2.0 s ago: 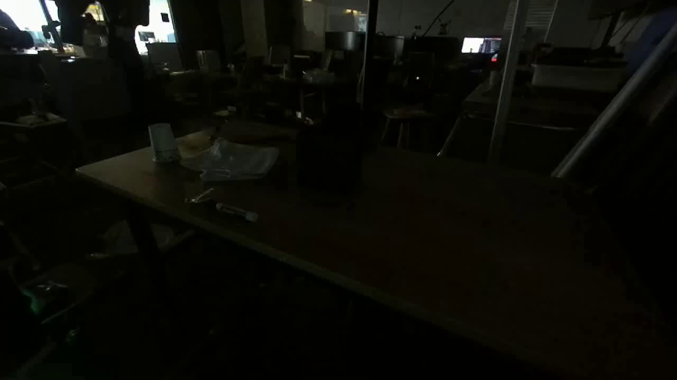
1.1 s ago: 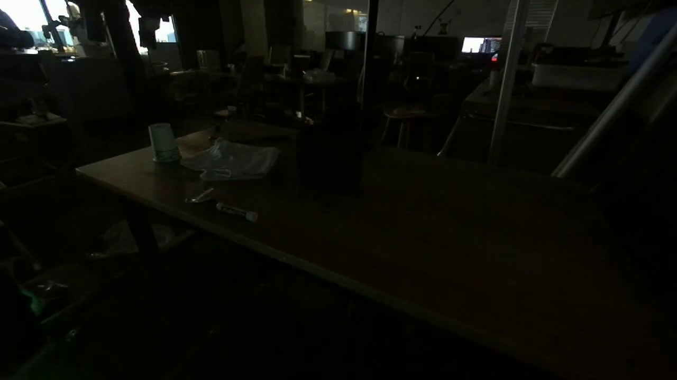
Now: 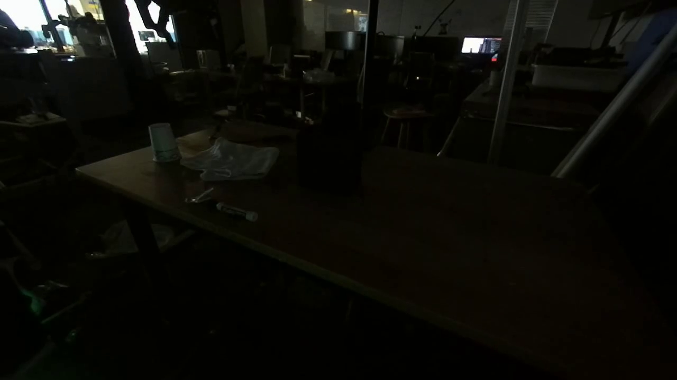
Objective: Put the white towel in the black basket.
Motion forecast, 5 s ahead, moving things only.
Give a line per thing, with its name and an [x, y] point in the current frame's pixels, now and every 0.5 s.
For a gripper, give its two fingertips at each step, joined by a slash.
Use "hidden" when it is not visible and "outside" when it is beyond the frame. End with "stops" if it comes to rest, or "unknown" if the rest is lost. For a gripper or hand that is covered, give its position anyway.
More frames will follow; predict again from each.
white towel: [233, 160] [233, 160] [233, 160] [232, 162] [219, 165] [206, 162] [228, 140] [281, 105] [327, 98] [333, 126] [334, 135]
black robot gripper: [143, 42]/[177, 40] [179, 86]/[222, 84] [203, 133]/[250, 132] [216, 156]/[249, 154] [211, 154]/[228, 153] [199, 144]/[209, 144] [219, 116]/[229, 116] [269, 77]/[278, 77] [316, 69]/[326, 68] [323, 103]/[332, 103] [323, 113]/[332, 113]

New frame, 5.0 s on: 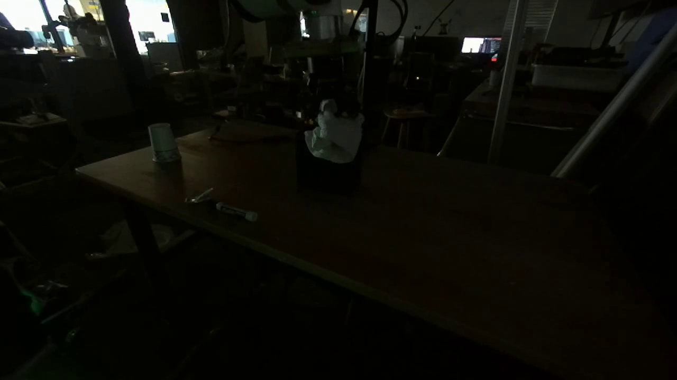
black robot gripper: [323, 113]/[332, 113] [317, 122]/[327, 122] [313, 129]/[323, 129] [309, 122]/[325, 122] [306, 101]/[335, 103] [302, 90]/[331, 93] [308, 91]/[325, 93] [315, 106]/[324, 106] [316, 118]/[324, 118] [316, 127]/[323, 127] [311, 137]/[319, 137]

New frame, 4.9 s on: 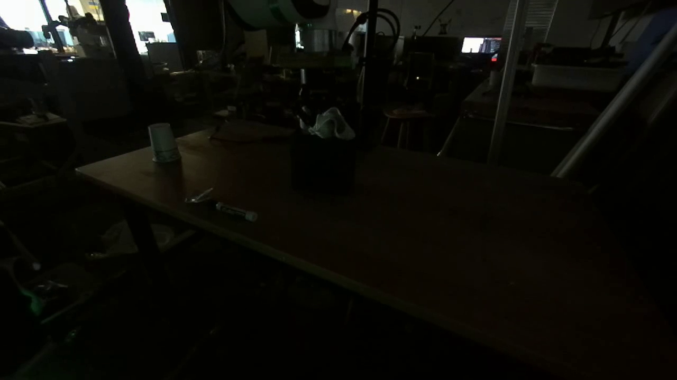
white towel: [328, 130] [322, 131] [315, 132] [313, 130] [312, 128] [311, 128] [311, 128] stops
black basket: [323, 159] [318, 158] [311, 157] stops
black robot gripper: [313, 135]/[320, 135] [306, 143]/[314, 143] [299, 149]/[307, 149] [300, 124]/[310, 124] [301, 99]/[314, 100] [304, 101]/[319, 102] [306, 115]/[321, 116] [302, 120]/[317, 121] [299, 120]/[314, 121] [298, 121]/[313, 122] [298, 126]/[312, 127]

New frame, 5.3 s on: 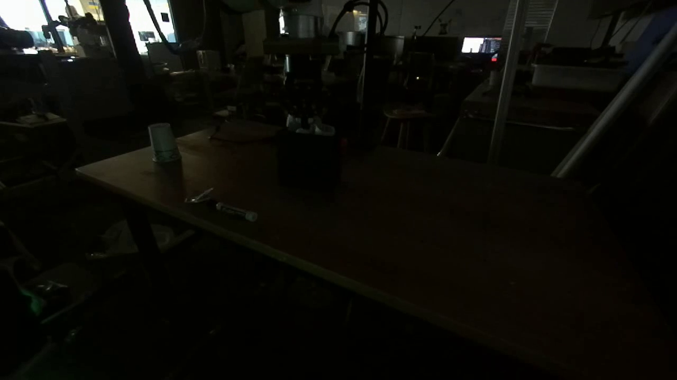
black robot gripper: [297, 129]/[312, 130] [296, 144]/[311, 145] [296, 141]/[311, 142] [300, 111]/[314, 112] [301, 84]/[314, 84] [289, 78]/[304, 78] [290, 103]/[306, 105] [292, 112]/[308, 113] [295, 120]/[309, 121] [294, 126]/[309, 127] [292, 134]/[307, 135]

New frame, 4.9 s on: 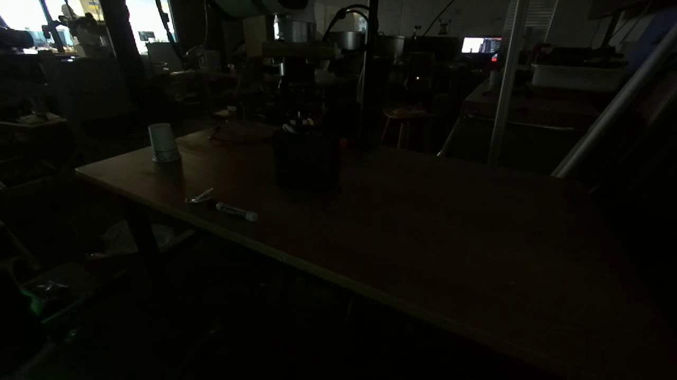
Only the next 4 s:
black robot gripper: [293, 130]/[308, 131] [291, 145]/[305, 146] [287, 151]/[301, 153] [284, 155]/[299, 158] [282, 157]/[297, 160] [281, 150]/[298, 153] [279, 126]/[302, 130] [270, 104]/[297, 108] [256, 83]/[286, 87]

